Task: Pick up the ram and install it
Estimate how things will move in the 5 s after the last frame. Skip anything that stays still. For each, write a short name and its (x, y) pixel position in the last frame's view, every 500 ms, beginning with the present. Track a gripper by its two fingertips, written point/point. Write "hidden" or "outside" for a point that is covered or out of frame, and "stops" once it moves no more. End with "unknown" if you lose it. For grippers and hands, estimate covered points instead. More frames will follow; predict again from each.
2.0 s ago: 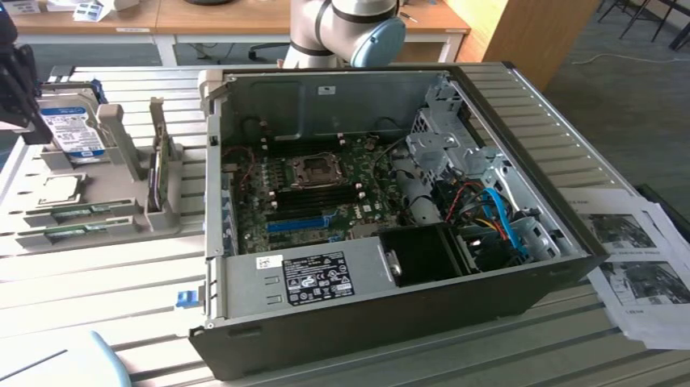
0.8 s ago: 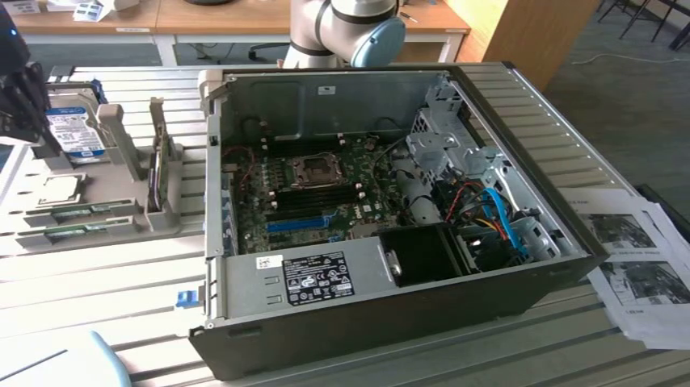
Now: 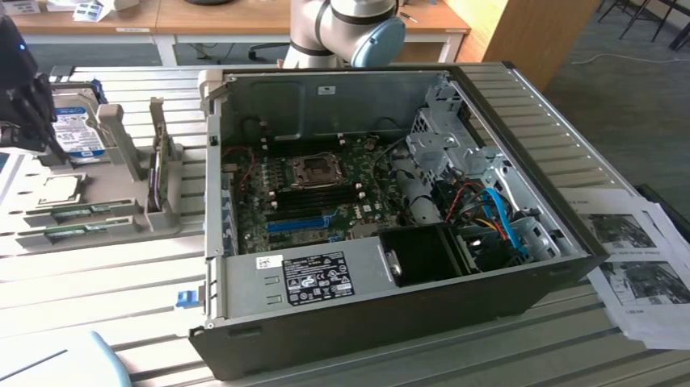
black robot gripper: (53, 166)/(56, 159) (57, 170)/(60, 164) (60, 175)/(63, 168) (63, 179)/(66, 173) (66, 183)/(69, 176) (67, 184)/(70, 178) (66, 185)/(69, 179) (65, 188)/(68, 182) (64, 191)/(67, 185) (63, 195)/(66, 188) (62, 198)/(65, 192)

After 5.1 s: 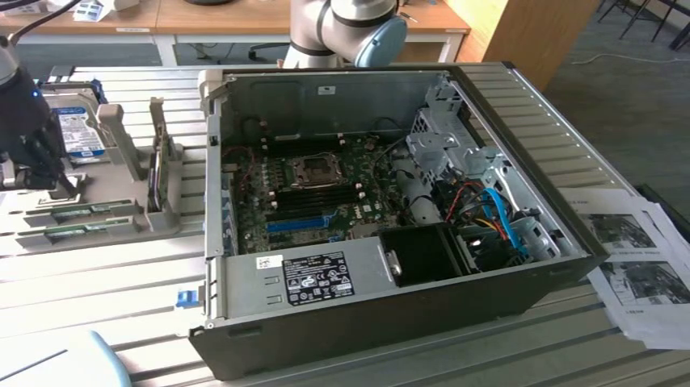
black robot gripper: (61, 199)/(65, 192) (61, 200)/(65, 193) (61, 201)/(65, 195) (64, 204)/(67, 198) (67, 209)/(71, 202) (71, 213)/(74, 206) (74, 216)/(78, 210) stops

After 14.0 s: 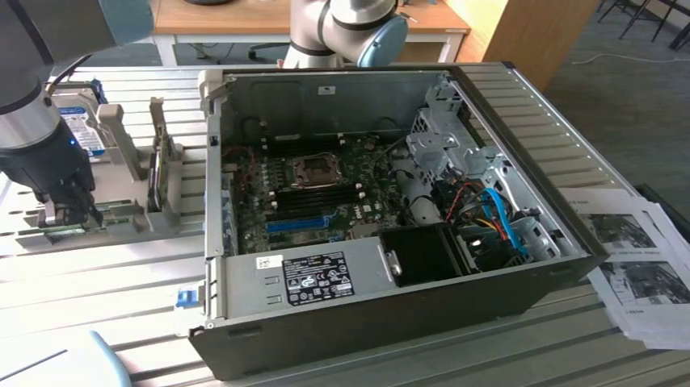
green RAM stick: (74, 229) (74, 228) (74, 228) (74, 228) (73, 227) (71, 224) (67, 219) (62, 214) (58, 209) (54, 204) (51, 199)
black robot gripper: (92, 228)/(93, 225) (91, 227)/(92, 224) (91, 226)/(92, 223) (90, 226)/(91, 222) (90, 225)/(91, 222) (87, 222)/(88, 219) (82, 217)/(83, 214) (78, 212)/(79, 209) (74, 207)/(75, 204) (69, 202)/(70, 199) (65, 197)/(66, 194)

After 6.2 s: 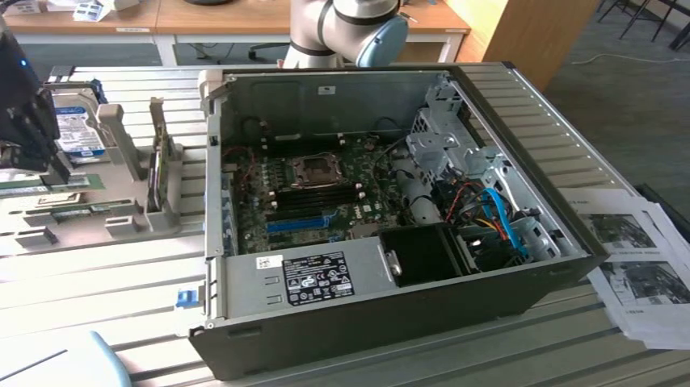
green RAM stick: (42, 187) (38, 180) (33, 174) (29, 168) (24, 161) (20, 154) (15, 148) (11, 143) stops
black robot gripper: (55, 185)/(56, 182) (50, 178)/(51, 175) (44, 172)/(45, 168) (39, 166)/(40, 162) (33, 159)/(35, 155) (28, 152)/(30, 148) (24, 145)/(25, 142) (19, 140)/(20, 137) stops

